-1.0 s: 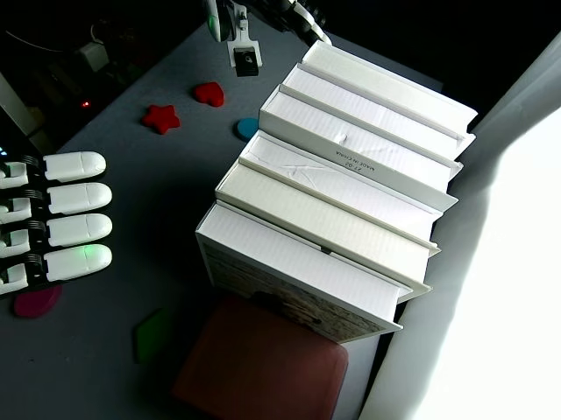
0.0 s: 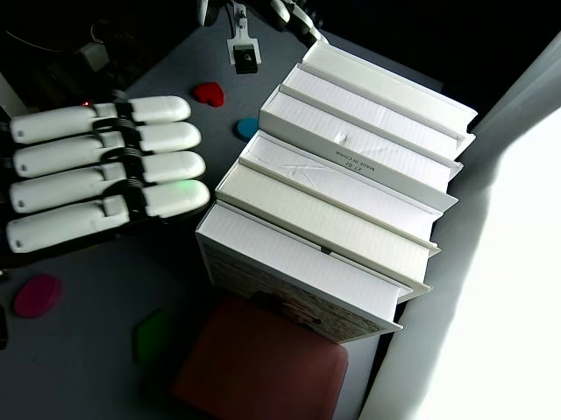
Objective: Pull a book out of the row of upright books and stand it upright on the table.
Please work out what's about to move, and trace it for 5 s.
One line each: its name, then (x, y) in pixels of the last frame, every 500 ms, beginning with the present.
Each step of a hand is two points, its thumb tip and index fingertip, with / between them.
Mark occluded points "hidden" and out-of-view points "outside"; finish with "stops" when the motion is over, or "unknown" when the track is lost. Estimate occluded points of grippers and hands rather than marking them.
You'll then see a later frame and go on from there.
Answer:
white Fashion India book: (326, 219) (326, 219) (322, 218) (284, 198) (246, 178) (230, 170) (233, 172) (234, 172) (234, 172) (226, 177) (204, 172)
book with cream pages: (310, 249) (310, 249) (309, 249) (309, 250) (309, 250) (309, 250) (309, 250) (309, 250) (309, 250) (305, 258) (301, 265)
book with brown photo cover: (294, 281) (294, 281) (292, 282) (291, 282) (290, 283) (290, 283) (290, 283) (290, 283) (290, 283) (286, 292) (283, 298)
left robot hand: (4, 343)/(209, 194) (42, 337)/(288, 194) (60, 325)/(316, 179) (41, 304)/(263, 145) (23, 282)/(210, 110) (9, 270)/(185, 107) (2, 256)/(189, 128) (95, 201)/(226, 94) (116, 175)/(233, 43) (140, 182)/(225, 76) (133, 173)/(198, 90)

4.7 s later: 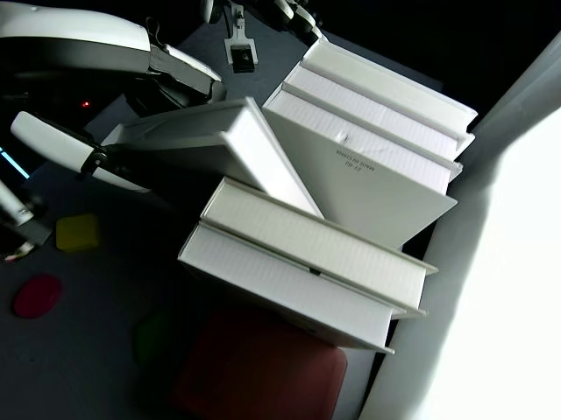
white Fashion India book: (223, 179) (191, 166) (159, 153) (141, 142) (143, 133) (145, 125) (145, 124) (137, 180) (134, 271) stops
book with cream pages: (303, 262) (300, 266) (297, 269) stops
left robot hand: (153, 186)/(221, 98) (119, 165)/(183, 84) (86, 143)/(145, 70) (69, 126)/(126, 59) (77, 116)/(135, 54) (84, 106)/(144, 49) (75, 129)/(160, 45) (38, 128)/(177, 18) (24, 156)/(168, 30) (13, 252)/(124, 127) (2, 348)/(81, 224)
right robot hand: (210, 24)/(326, 42) (210, 24)/(327, 43) (210, 25)/(327, 45) (211, 25)/(328, 46) (212, 23)/(329, 46) (213, 21)/(330, 46) (214, 20)/(331, 46) (214, 18)/(331, 45) (215, 21)/(331, 41) (214, 14)/(332, 34) (214, 8)/(333, 27)

